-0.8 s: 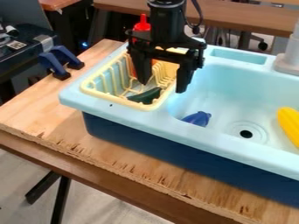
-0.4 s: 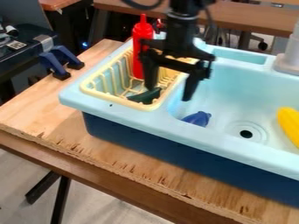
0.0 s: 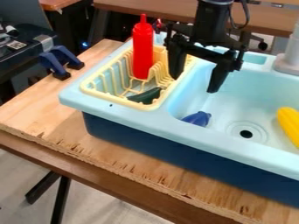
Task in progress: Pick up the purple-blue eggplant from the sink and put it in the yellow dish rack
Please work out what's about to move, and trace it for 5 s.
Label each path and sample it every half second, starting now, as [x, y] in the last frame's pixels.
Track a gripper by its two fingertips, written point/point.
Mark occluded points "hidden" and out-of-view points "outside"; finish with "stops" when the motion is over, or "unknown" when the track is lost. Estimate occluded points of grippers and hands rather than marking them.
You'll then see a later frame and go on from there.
purple-blue eggplant: [194, 122] [194, 122] [194, 122] [200, 125] [203, 127] [204, 128] [212, 94] [212, 77] [173, 62] [125, 52] [92, 70]
black robot gripper: [175, 79]/[212, 92] [180, 98]/[216, 112] [180, 113]/[215, 126] [180, 123]/[214, 136] [184, 130]/[214, 140] [186, 133]/[215, 142] [194, 100]/[221, 110] [194, 83]/[221, 93] [155, 68]/[182, 77] [108, 58]/[135, 67] [76, 77]/[100, 84]

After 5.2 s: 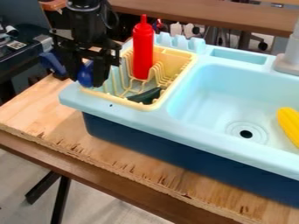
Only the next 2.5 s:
purple-blue eggplant: [89, 73] [110, 68] [120, 70] [122, 88] stops
red squeeze bottle: [143, 49] [145, 49] [149, 49] stops
black robot gripper: [74, 80]/[97, 87] [96, 75]/[117, 81] [105, 76]/[126, 83] [104, 83]/[133, 90] [101, 87]/[132, 93] [107, 63]/[140, 71]

